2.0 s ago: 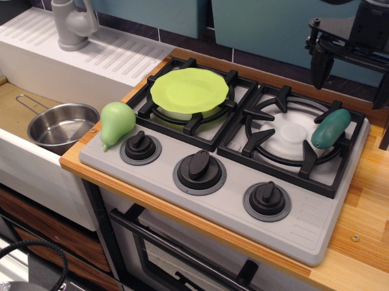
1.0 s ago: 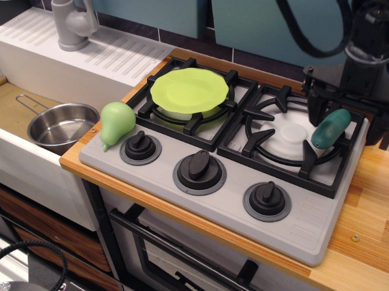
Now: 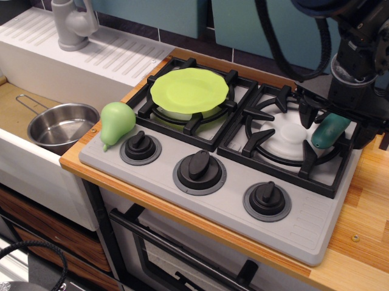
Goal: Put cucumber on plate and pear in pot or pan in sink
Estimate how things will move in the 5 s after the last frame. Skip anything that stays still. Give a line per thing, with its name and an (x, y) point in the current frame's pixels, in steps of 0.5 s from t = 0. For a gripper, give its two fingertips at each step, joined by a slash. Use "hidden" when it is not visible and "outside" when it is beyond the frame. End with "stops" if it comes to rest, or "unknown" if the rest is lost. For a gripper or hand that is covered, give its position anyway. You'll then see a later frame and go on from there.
dark green toy cucumber: (331, 129) (331, 129) (332, 129) (341, 120) (353, 104) (326, 74) (285, 84) (239, 84) (215, 82) (197, 79) (184, 77)
black robot gripper: (306, 128)/(358, 149) (309, 129)/(360, 149) (312, 132)/(357, 149) (320, 126)/(357, 139) (332, 114)/(365, 124) (307, 83)/(338, 92) (266, 92)/(294, 102) (221, 89)/(246, 101) (198, 82)/(222, 94) (181, 74)/(203, 86) (173, 68)/(196, 81)

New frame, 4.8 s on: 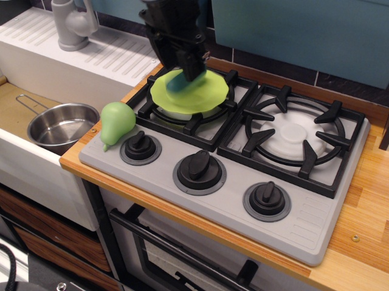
dark green toy cucumber: (186, 78) (180, 77) (174, 76) stops
light green toy pear: (117, 122) (117, 122) (117, 122) (117, 122) (117, 122) (117, 122) (117, 122) (117, 122) (113, 122) (108, 122) (111, 122)
black robot gripper: (170, 69)/(191, 81) (178, 67)/(204, 82) (185, 66)/(216, 84) (189, 66)/(222, 87) (172, 63)/(202, 84) (128, 58)/(157, 80) (102, 76)/(135, 99) (92, 90)/(126, 112) (88, 100)/(122, 120) (93, 111)/(126, 128) (96, 119)/(127, 135)

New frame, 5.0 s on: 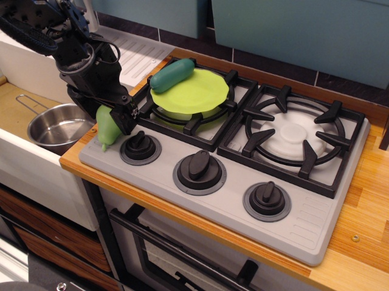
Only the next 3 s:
light green toy pear: (111, 122) (115, 126) (111, 111) (79, 100) (59, 100) (57, 114) (67, 117)
black robot gripper: (96, 119)/(127, 135) (100, 125)/(129, 138) (98, 112)/(124, 122) (74, 97)/(91, 107) (58, 94)/(69, 105) (56, 107)/(67, 120) (50, 103)/(63, 120)

